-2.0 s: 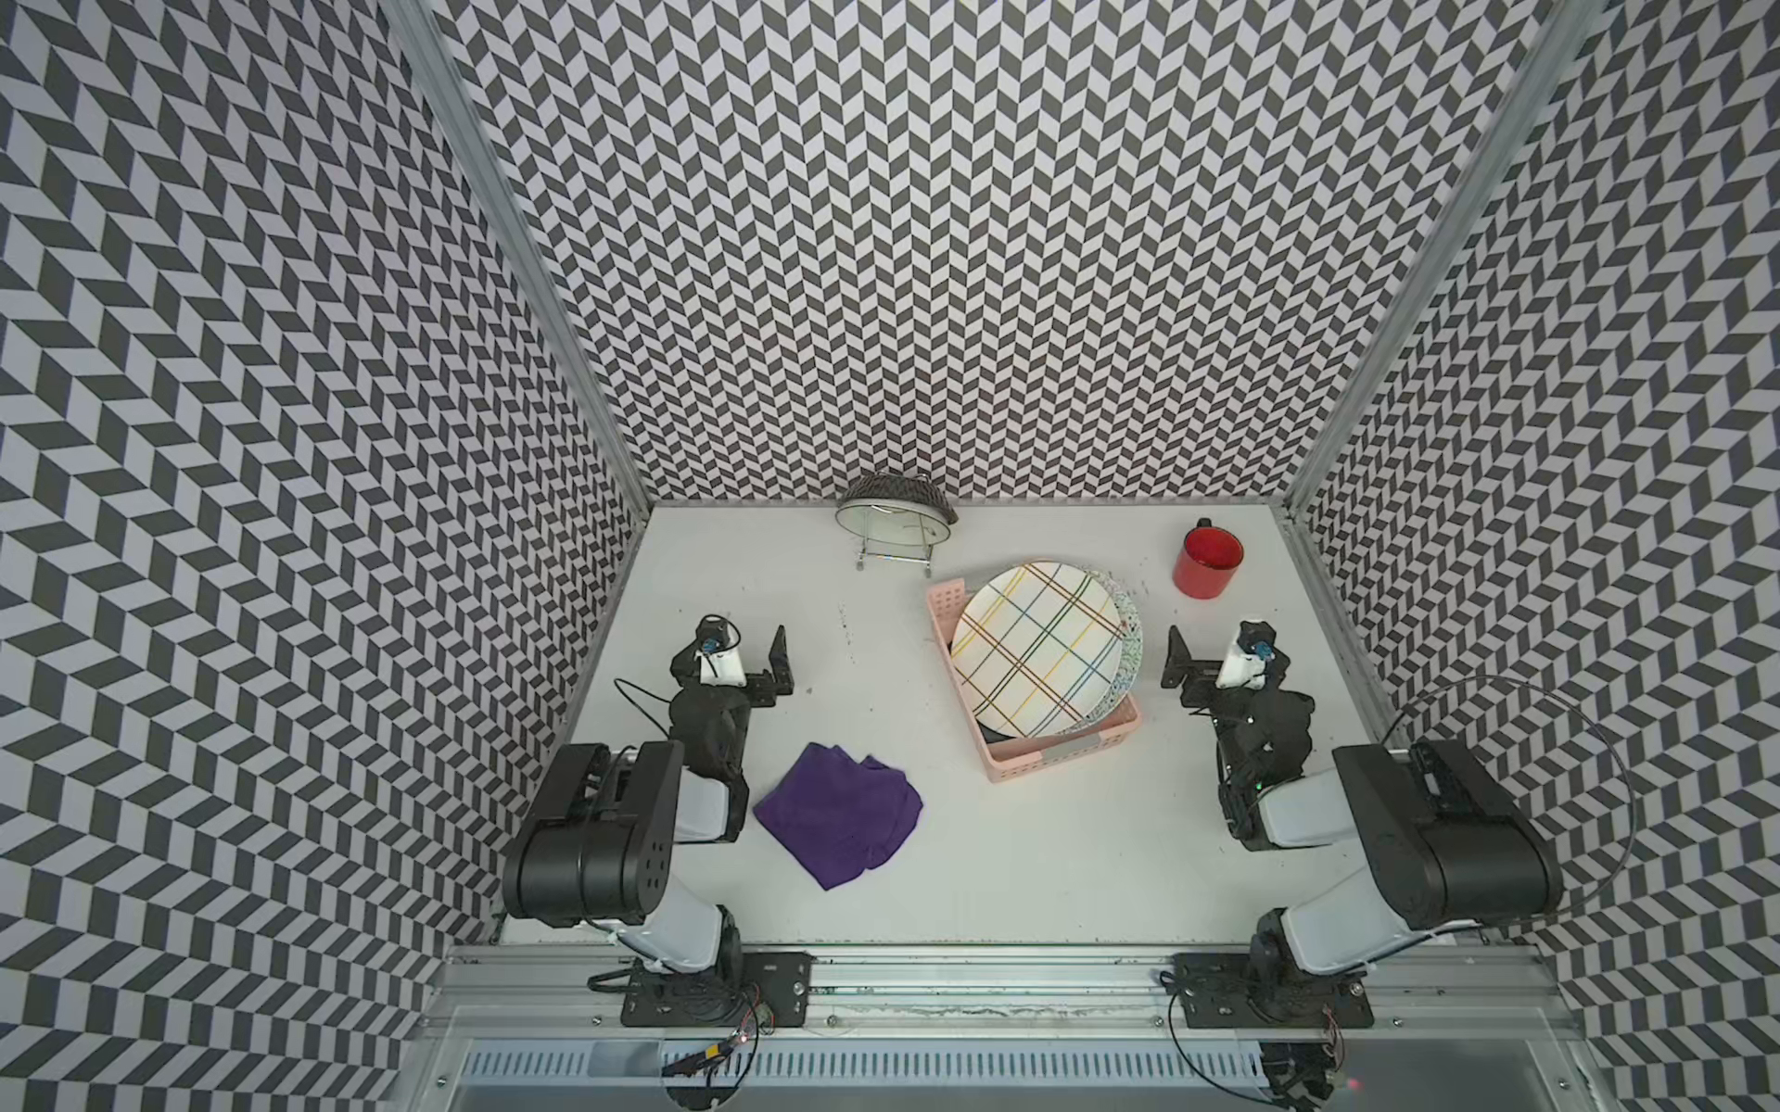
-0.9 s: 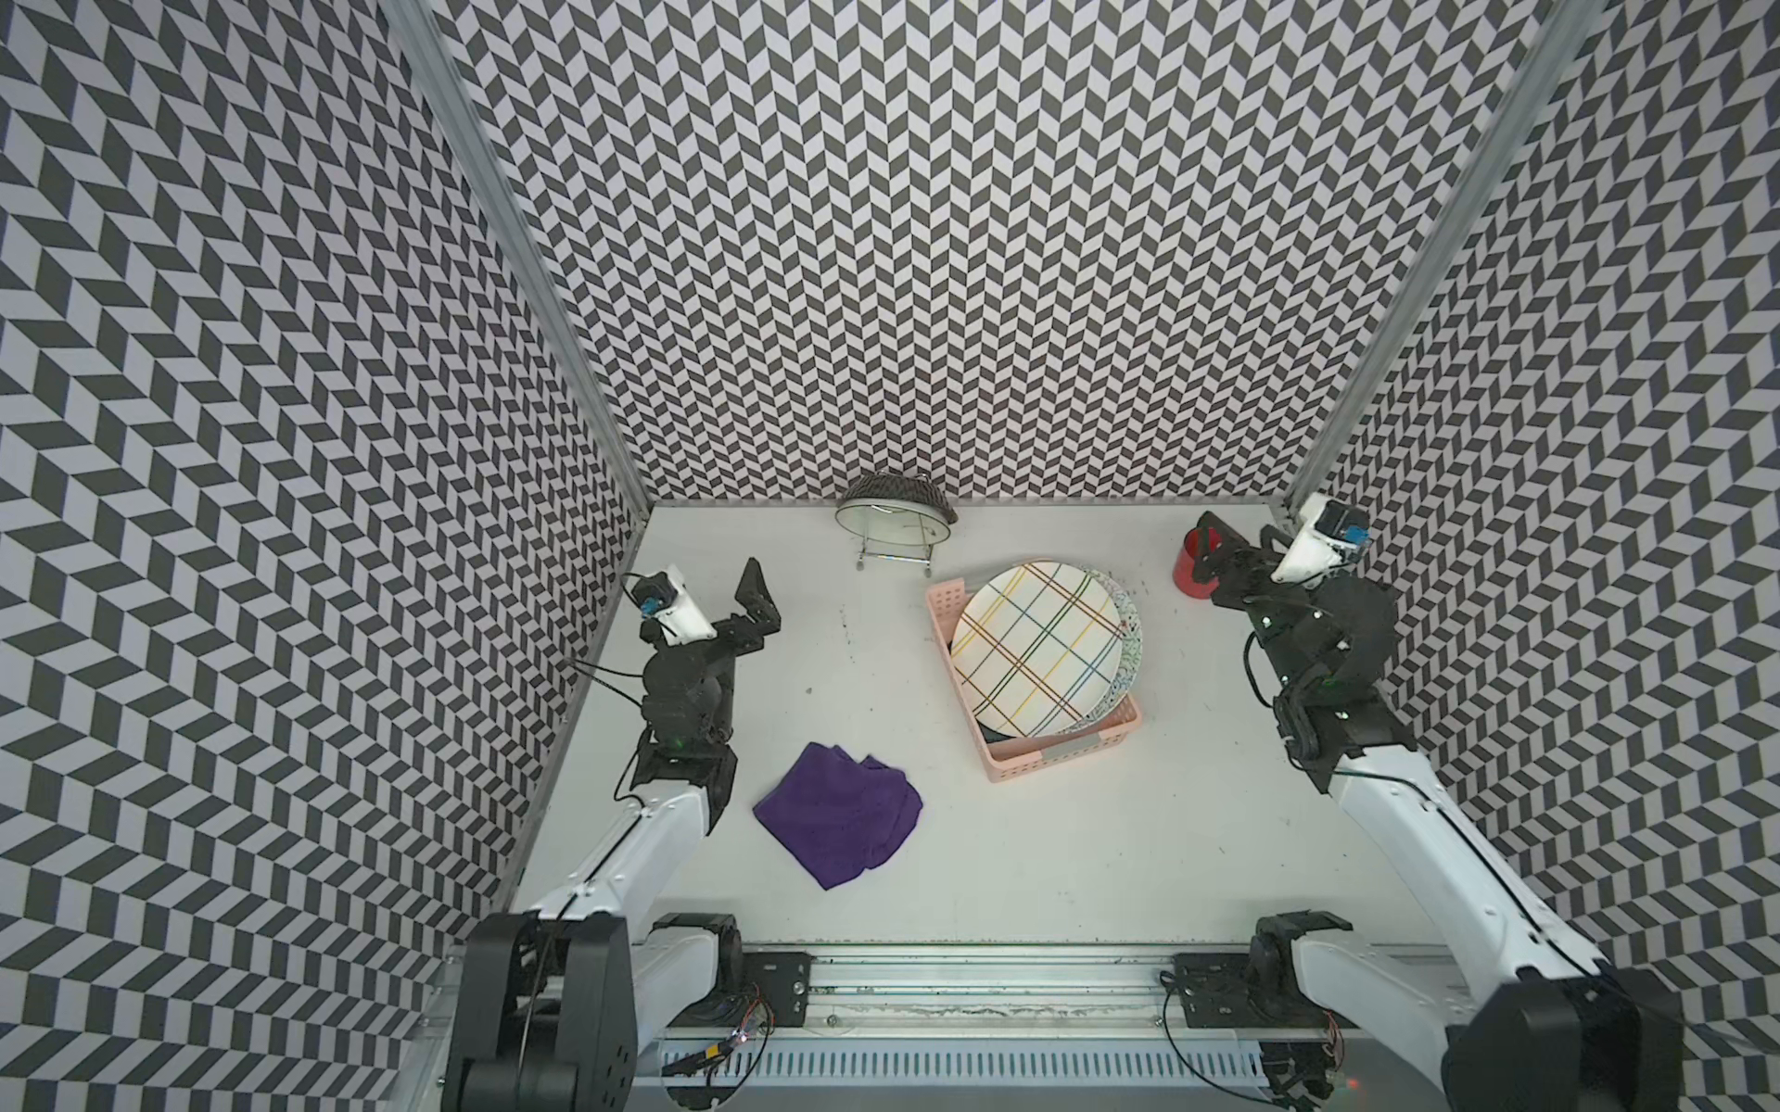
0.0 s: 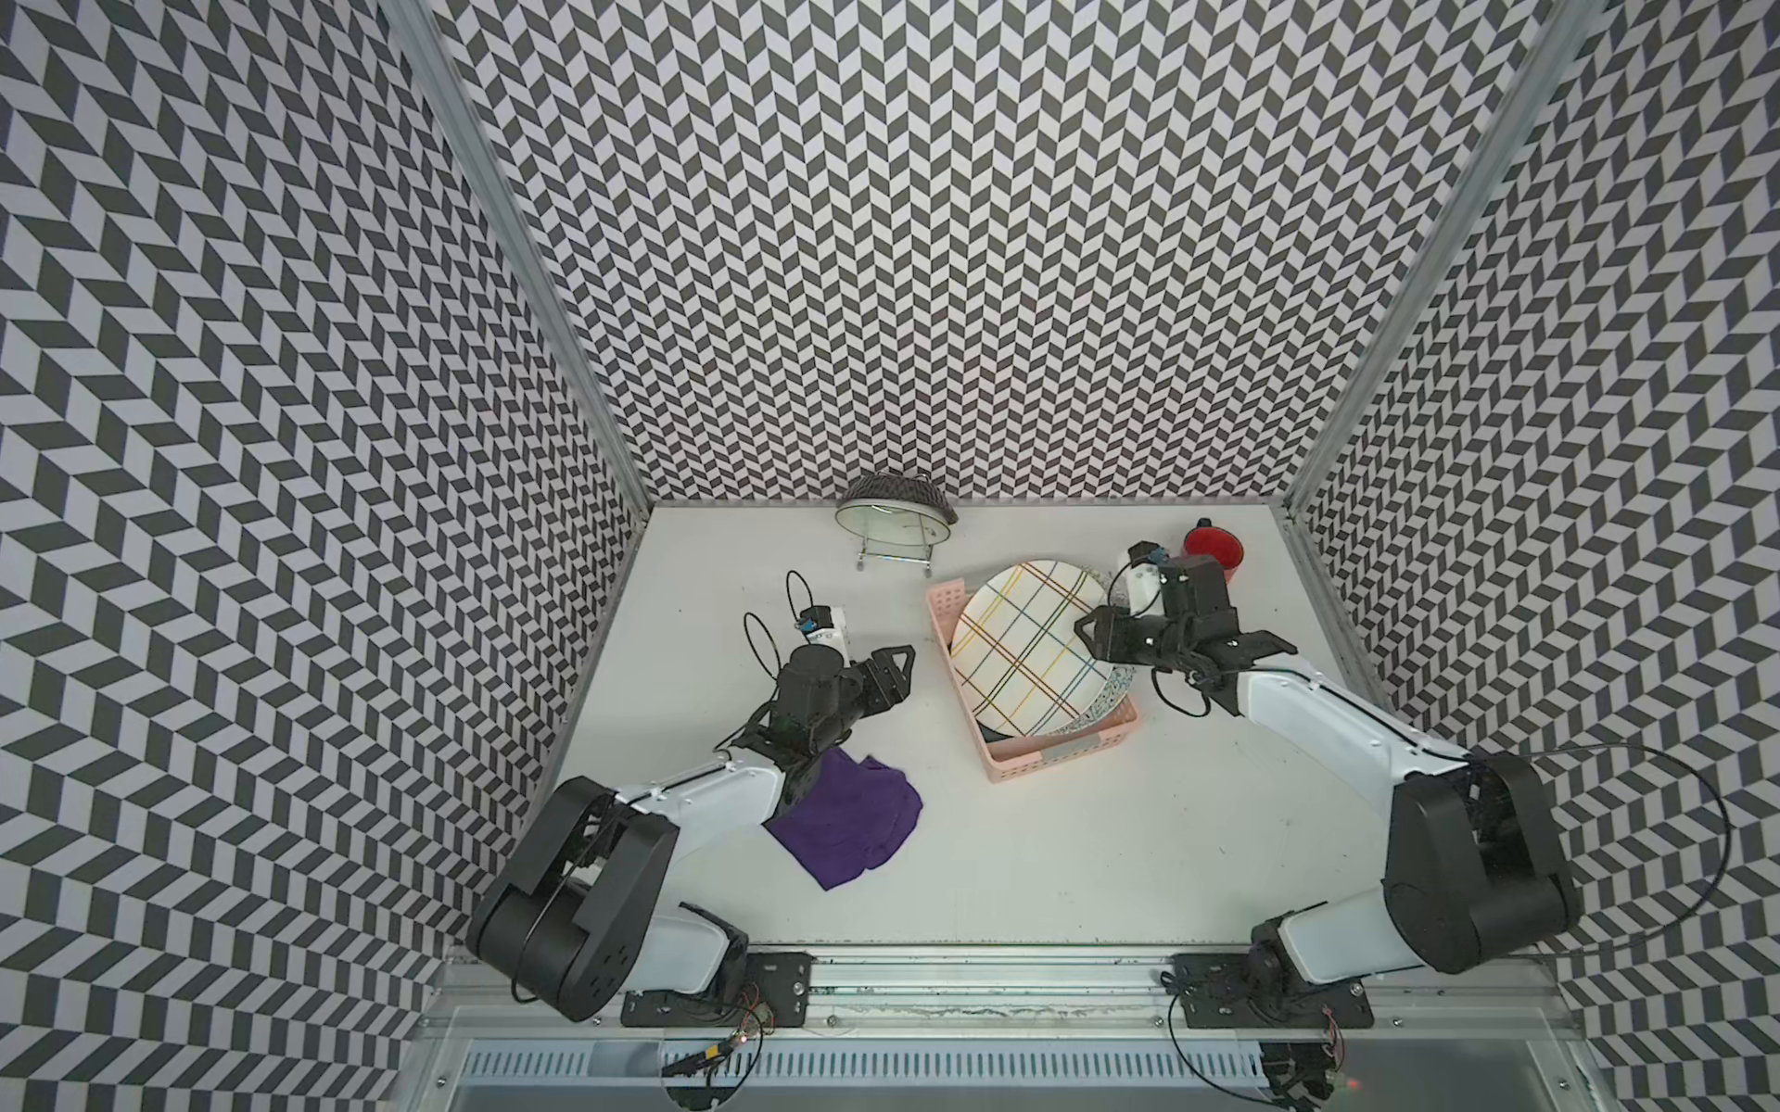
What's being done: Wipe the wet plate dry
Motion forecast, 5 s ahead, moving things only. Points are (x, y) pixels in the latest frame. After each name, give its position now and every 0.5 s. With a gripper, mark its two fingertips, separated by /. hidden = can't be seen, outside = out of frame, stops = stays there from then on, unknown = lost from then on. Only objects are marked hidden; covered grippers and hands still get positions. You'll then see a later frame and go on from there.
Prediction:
white plaid round plate: (1037, 648) (1026, 639) (1067, 593) (1075, 610) (1073, 639) (1036, 679) (1021, 666) (981, 703) (985, 701) (992, 674) (982, 649)
purple cloth: (840, 812) (840, 812) (841, 812) (845, 812) (864, 786) (916, 679) (969, 705) (990, 656) (965, 648) (927, 631) (900, 589)
robot's left gripper: (875, 666)/(913, 653) (899, 684)/(929, 671) (816, 700)/(861, 684) (833, 772)/(887, 761) (855, 729)/(858, 728) (930, 655)/(933, 655) (1004, 684)/(1008, 686) (963, 591)/(966, 591) (1000, 595)/(1003, 596) (870, 581)/(872, 581) (873, 548)/(870, 548)
robot's right gripper: (1076, 626)/(1102, 628) (1070, 635)/(1073, 636) (1133, 592)/(1137, 592) (1133, 624)/(1137, 624) (1134, 654)/(1137, 654) (1093, 693)/(1094, 693) (1077, 678)/(1079, 679) (1039, 709)/(1040, 709) (1055, 710)/(1056, 710) (1107, 650)/(1108, 649) (1136, 619)/(1133, 617)

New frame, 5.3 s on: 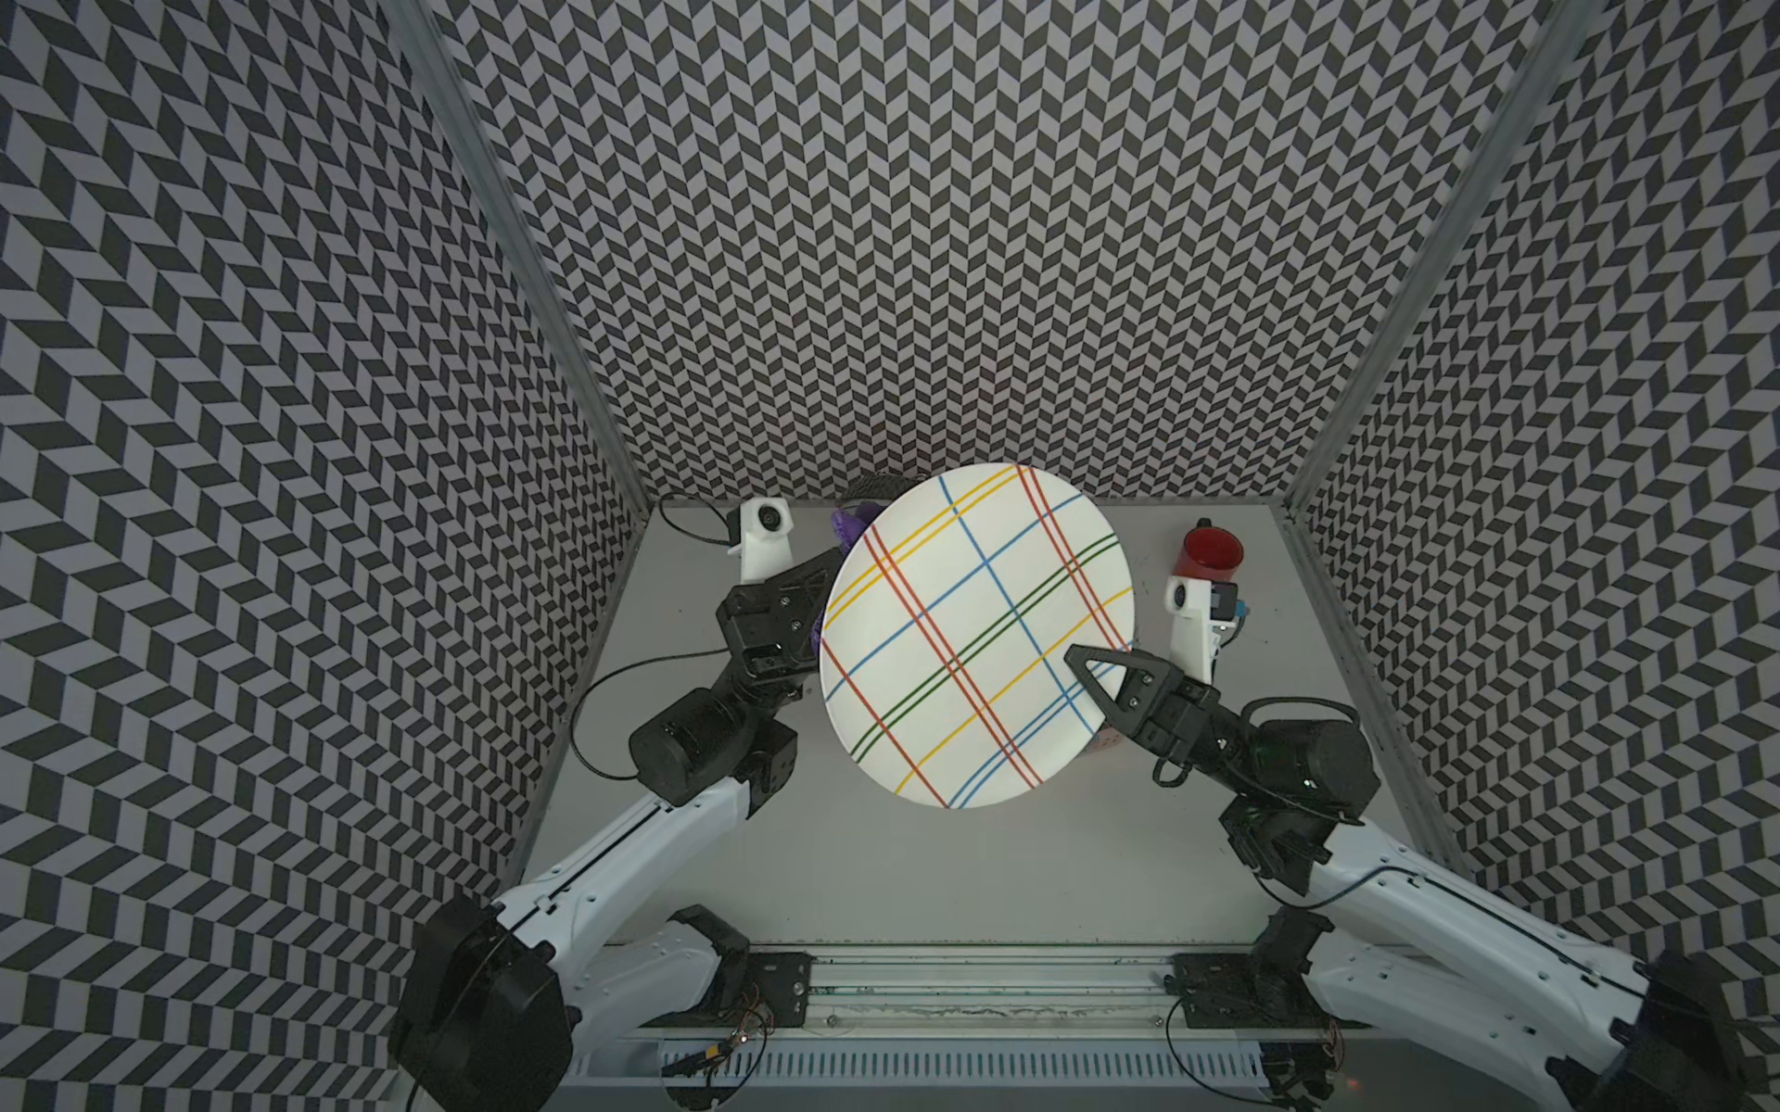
white plaid round plate: (976, 634) (1001, 592) (993, 539) (1043, 475) (962, 625) (1021, 595) (1054, 517) (1017, 566) (1016, 530) (959, 556) (1006, 495)
purple cloth: (884, 564) (912, 550) (965, 651) (829, 598) (921, 542) (923, 587) (918, 564) (913, 557) (942, 598) hidden (812, 637)
robot's left gripper: (856, 558)/(851, 558) (902, 510)/(897, 510) (991, 570)/(987, 569) (855, 527)/(854, 528) (938, 478)/(941, 478) (946, 539)/(948, 539) (948, 527)/(950, 527) (876, 503)/(874, 503) (922, 551)/(918, 551) (931, 528)/(927, 528) (884, 604)/(880, 604)
robot's right gripper: (1070, 650)/(1066, 648) (1092, 615)/(1087, 612) (1086, 573)/(1081, 570) (1118, 526)/(1119, 525) (1030, 644)/(1032, 643) (1080, 624)/(1082, 624) (1118, 556)/(1118, 556) (1135, 580)/(1131, 580) (1066, 590)/(1061, 589) (1047, 607)/(1042, 605) (1114, 503)/(1111, 503)

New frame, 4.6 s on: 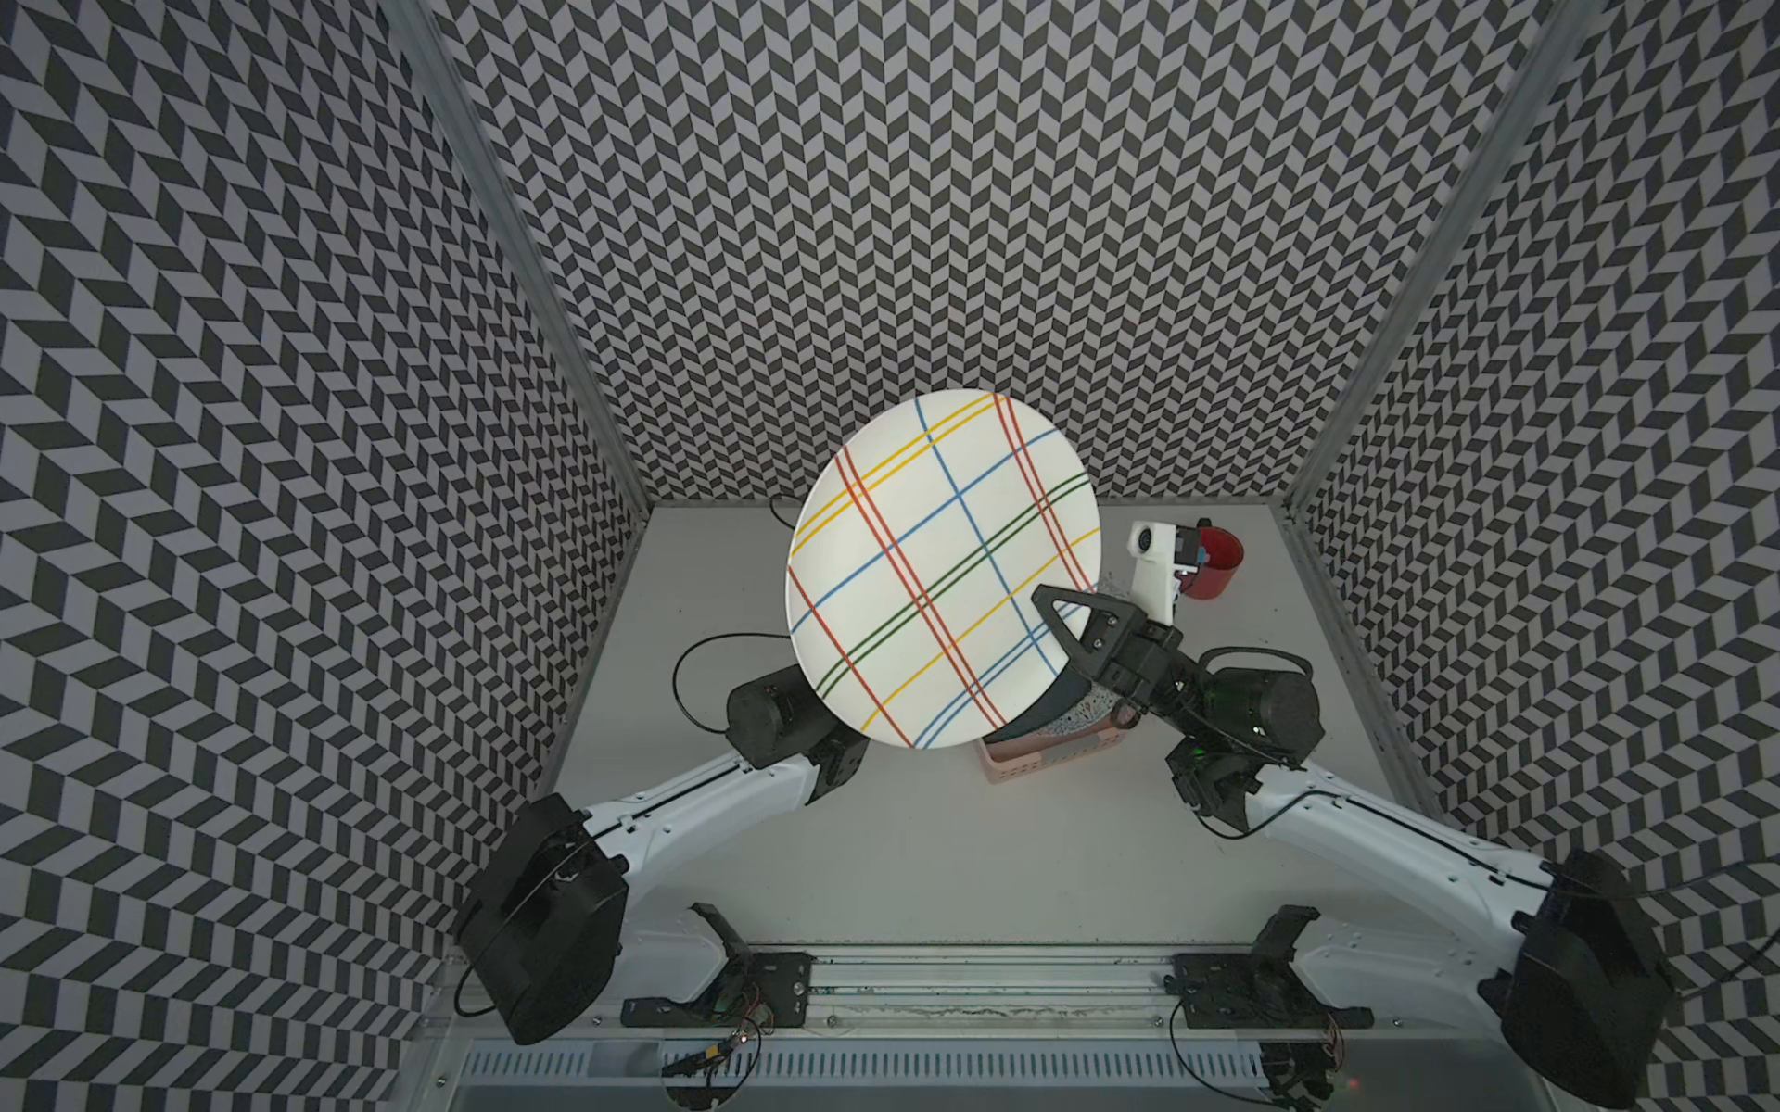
white plaid round plate: (943, 567) (1022, 477) (948, 581) (837, 734) (801, 726) stops
purple cloth: hidden (812, 637) (828, 632) (848, 626) (854, 637) (851, 637) (896, 698) (908, 717) (913, 703) (918, 689) (946, 659)
teal square plate: (1018, 670) (1018, 670) (1018, 670) (1018, 670) (1018, 670) (1018, 670) (1018, 670) (1018, 670) (1016, 673) (1015, 676) (985, 685)
robot's left gripper: (964, 549)/(960, 549) (845, 599)/(842, 600) (738, 524)/(740, 524) (835, 563)/(838, 563) (842, 576)/(845, 576) (841, 577)/(844, 577) (901, 642)/(904, 641) (923, 668)/(926, 668) (946, 678)/(948, 678) (915, 641)/(918, 640) (960, 585)/(963, 585)
robot's right gripper: (1040, 589)/(1035, 587) (1122, 501)/(1120, 500) (957, 631)/(960, 631) (889, 712)/(893, 713) (858, 726)/(888, 734) (906, 725)/(937, 729) (1073, 621)/(1103, 624) (1051, 657)/(1078, 658) (1044, 666)/(1057, 668) (1056, 670)/(1060, 671) (1041, 672)/(1043, 673)

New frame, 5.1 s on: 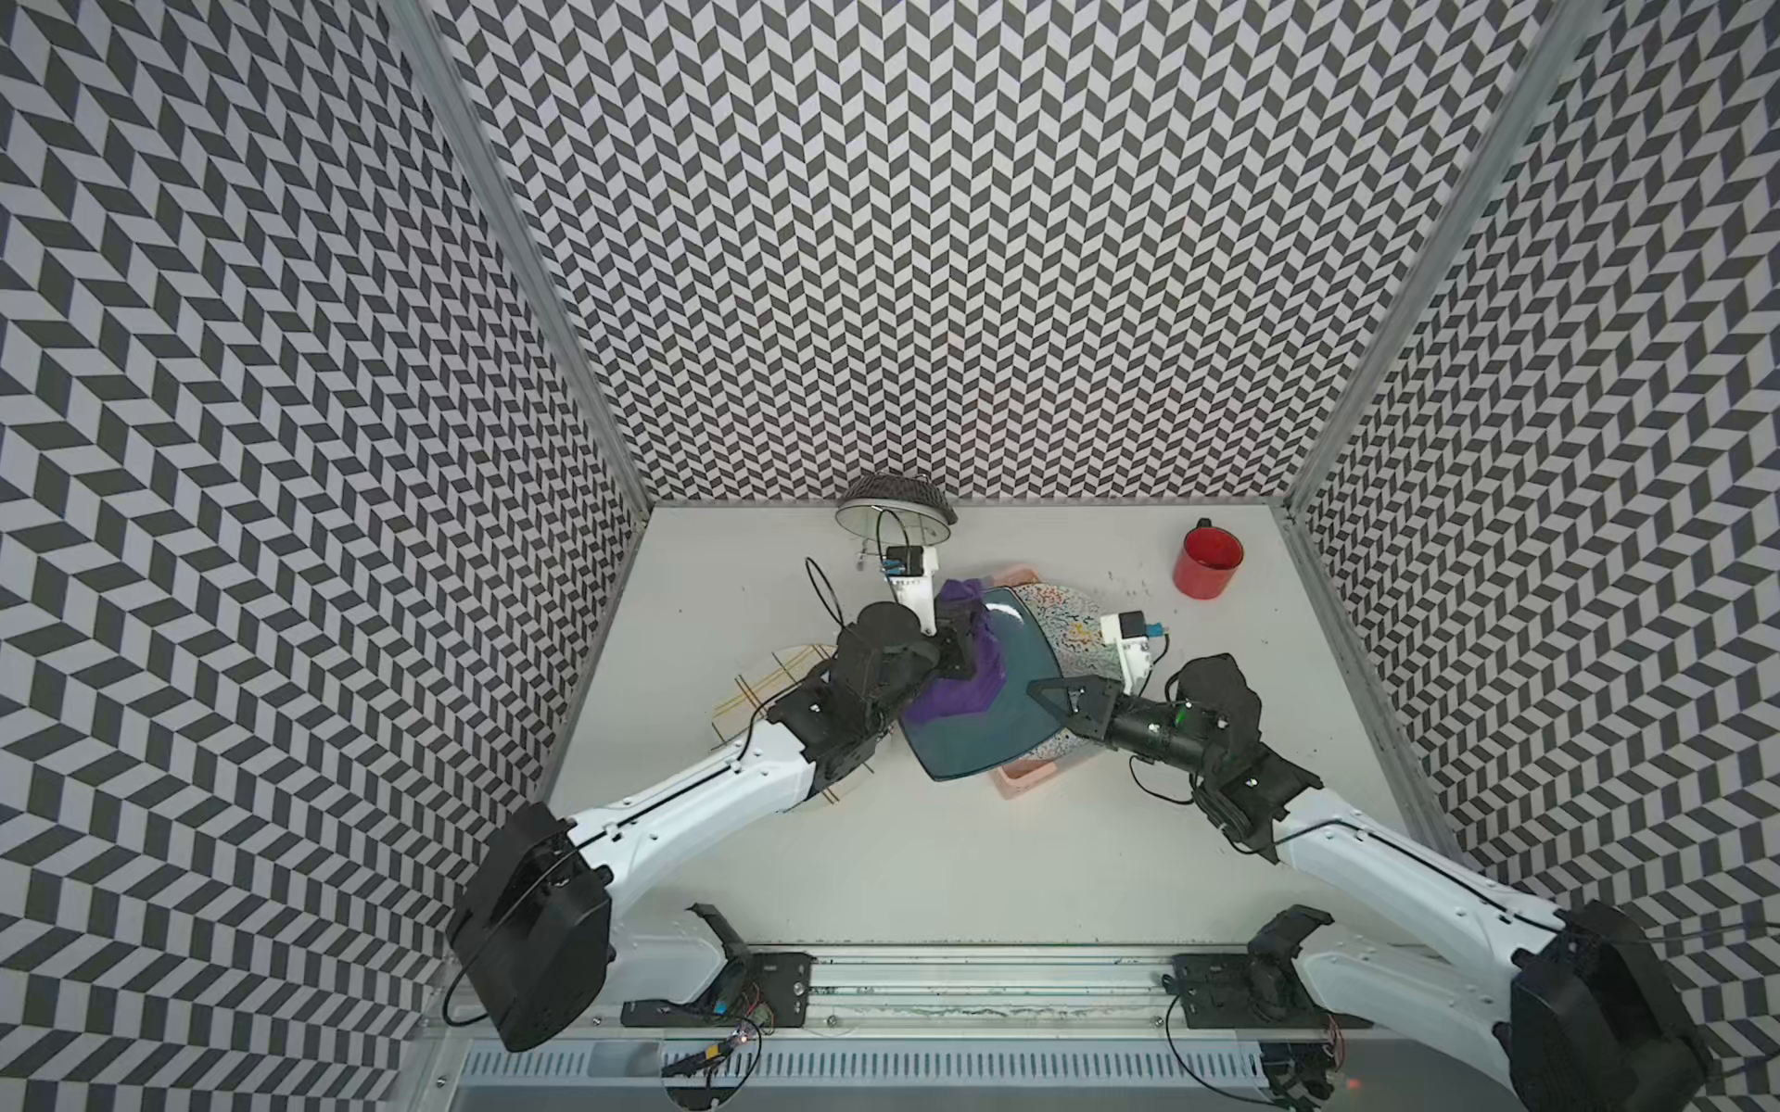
purple cloth: (951, 653) (985, 634) (957, 689) (940, 656) (923, 623) (934, 600) (975, 595) (971, 612) hidden (876, 592) (934, 637)
teal square plate: (979, 687) (957, 714) (1001, 648) (1034, 626) (1068, 605) (1065, 613) (1025, 640) (1049, 559) (993, 592) (1037, 550) (973, 639)
robot's left gripper: (975, 604)/(978, 604) (1010, 581)/(1013, 582) (974, 634)/(977, 634) (1028, 653)/(1031, 655) (1043, 617)/(1046, 618) (895, 544)/(894, 543) (967, 551)/(965, 550) (958, 551)/(955, 549) (979, 558)/(976, 556) (888, 545)/(887, 545) (935, 575)/(938, 575)
robot's right gripper: (1031, 684)/(1033, 685) (1006, 705)/(1008, 706) (1050, 662)/(1052, 664) (1061, 665)/(1063, 667) (1044, 687)/(1046, 689) (1140, 621)/(1137, 622) (1065, 664)/(1061, 664) (1103, 585)/(1099, 584) (1060, 598)/(1057, 596) (1095, 575)/(1095, 575) (1031, 646)/(1032, 647)

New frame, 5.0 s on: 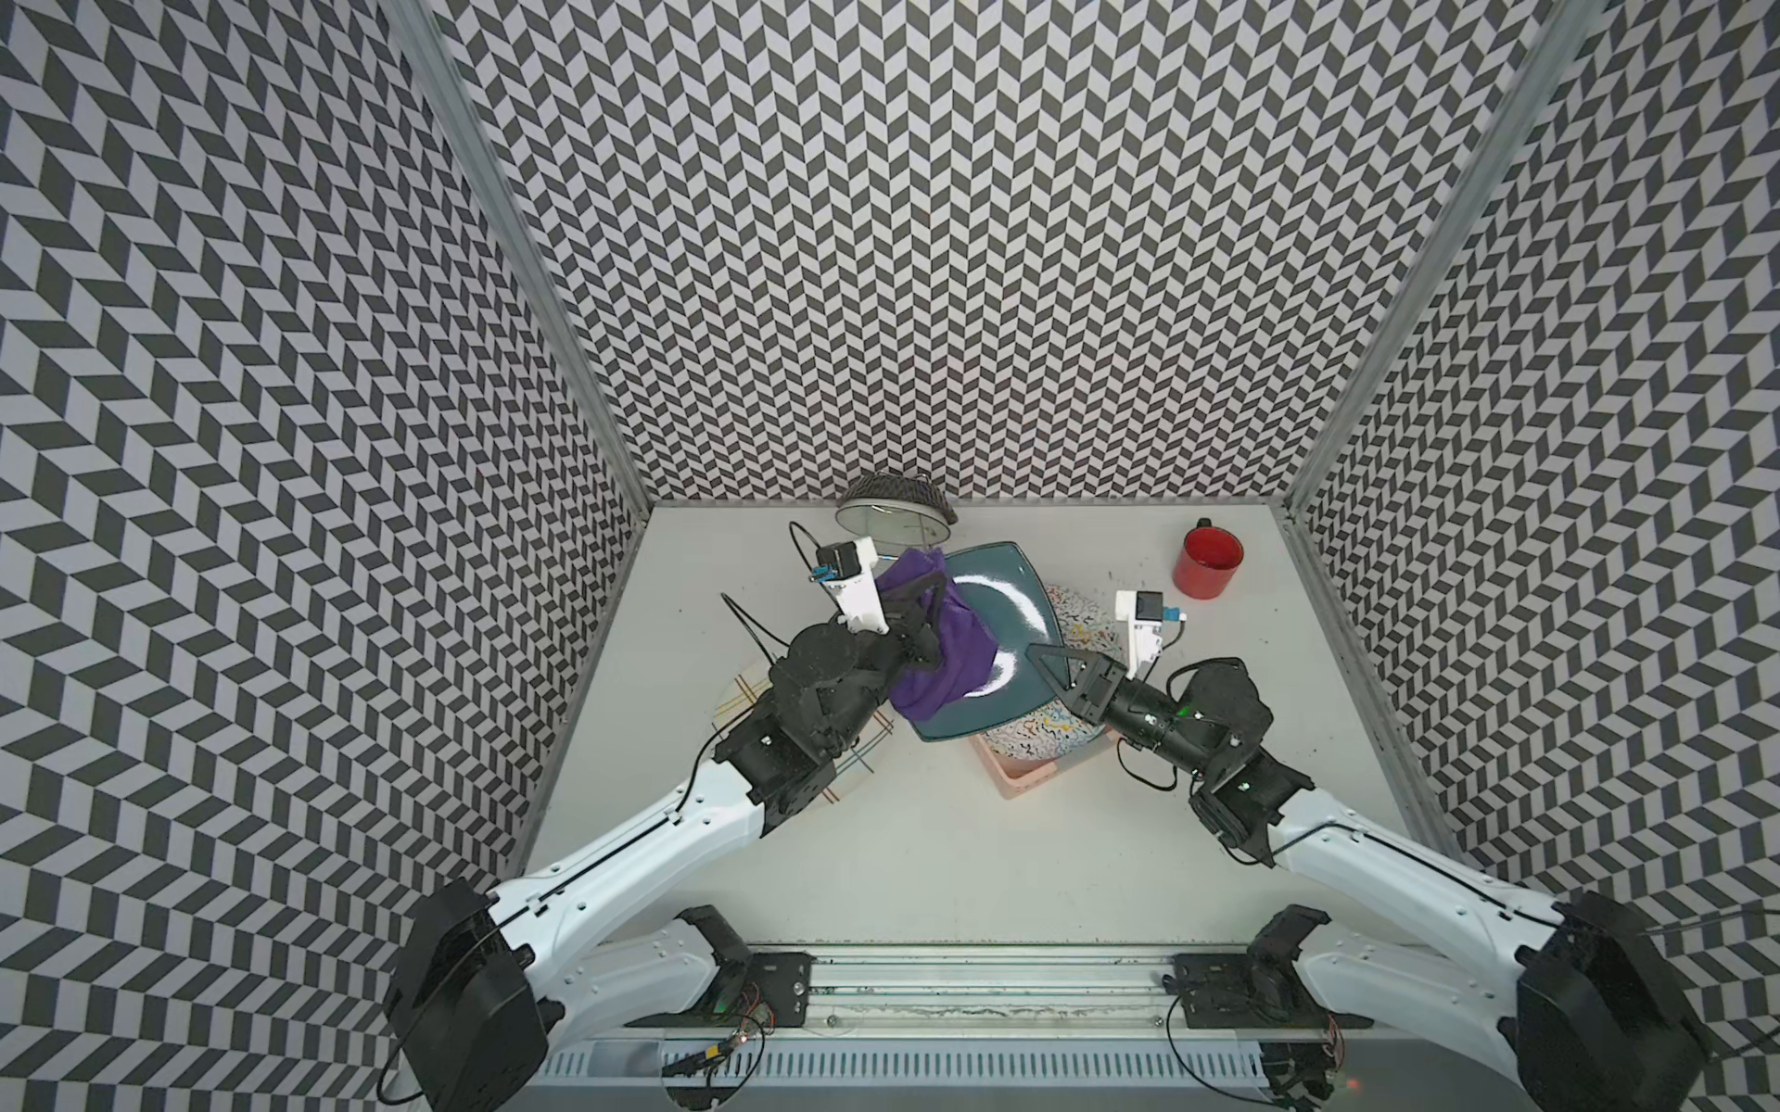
purple cloth: (934, 637) (985, 637) (940, 609) (951, 594) (890, 560) (953, 571) (962, 589) hidden (879, 609) (907, 614) (935, 620)
teal square plate: (973, 639) (951, 678) (987, 620) (1017, 626) (1058, 596) (1015, 630) (1040, 570) (998, 592) (1026, 562) (1011, 596) (996, 630)
robot's left gripper: (935, 575)/(938, 575) (1008, 580)/(1011, 580) (949, 547)/(952, 547) (991, 567)/(994, 567) (898, 519)/(897, 518) (951, 535)/(948, 534) (944, 540)/(940, 539) (980, 582)/(977, 581) (886, 557)/(884, 558) (958, 576)/(960, 576) (991, 593)/(994, 593)
robot's right gripper: (1031, 646)/(1032, 647) (1007, 674)/(1009, 674) (1041, 641)/(1043, 642) (1084, 623)/(1085, 625) (1123, 616)/(1119, 616) (1061, 640)/(1059, 638) (1111, 574)/(1108, 569) (1079, 584)/(1076, 580) (1099, 568)/(1099, 567) (1060, 629)/(1060, 628) (1063, 634)/(1064, 634)

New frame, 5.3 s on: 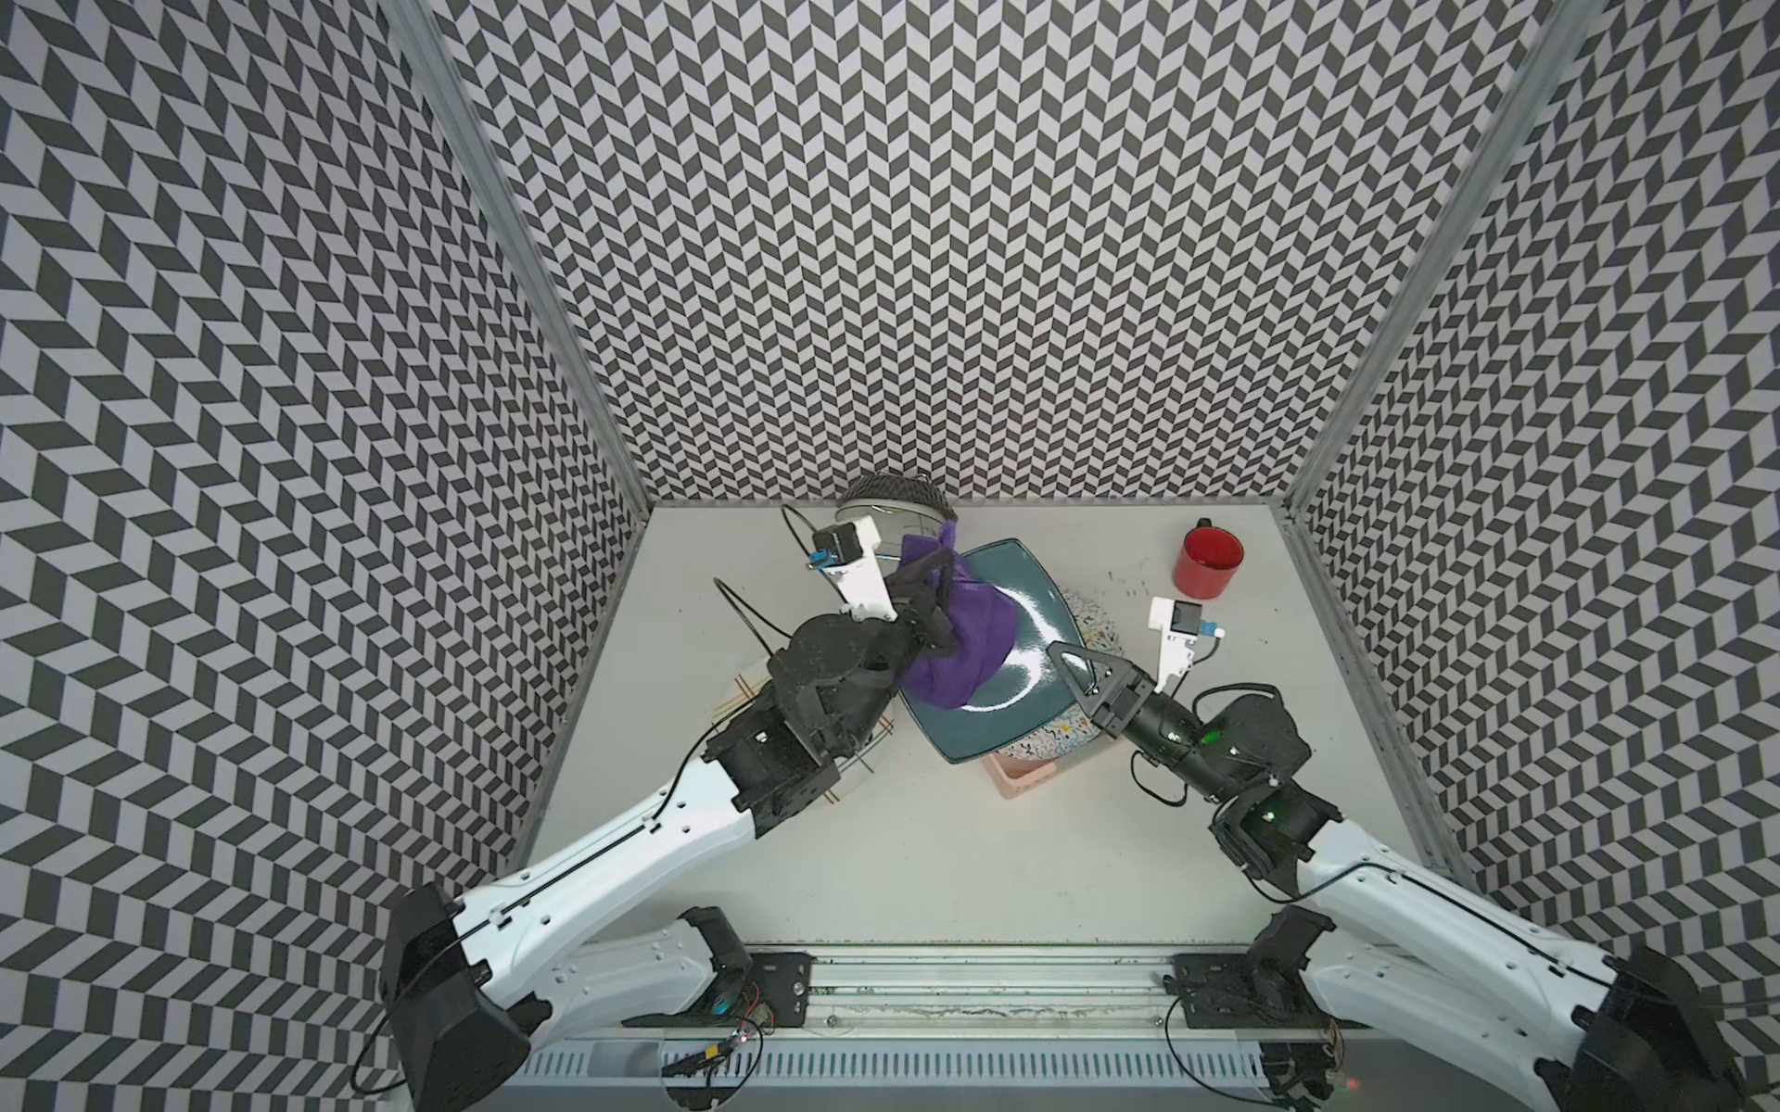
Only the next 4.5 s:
purple cloth: (951, 623) (865, 567) (915, 576) (954, 610) (883, 592) (787, 560) (830, 602) (834, 614) stops
teal square plate: (987, 651) (1041, 627) (1022, 656) (1017, 678) (998, 676) (973, 669) (883, 732) (816, 737) stops
robot's left gripper: (949, 558)/(952, 558) (855, 519)/(856, 518) (948, 552)/(946, 551) (945, 583)/(943, 582) (976, 617)/(973, 616) (767, 506)/(767, 506) (849, 538)/(853, 537) (825, 546)/(829, 546) stops
robot's right gripper: (1049, 647)/(1050, 647) (1123, 606)/(1121, 606) (1073, 643)/(1069, 642) (1102, 614)/(1097, 610) (1124, 581)/(1120, 577) (1069, 601)/(1070, 601) (921, 697)/(926, 697) (858, 685)/(863, 685) (849, 710)/(876, 709) (924, 663)/(955, 660)

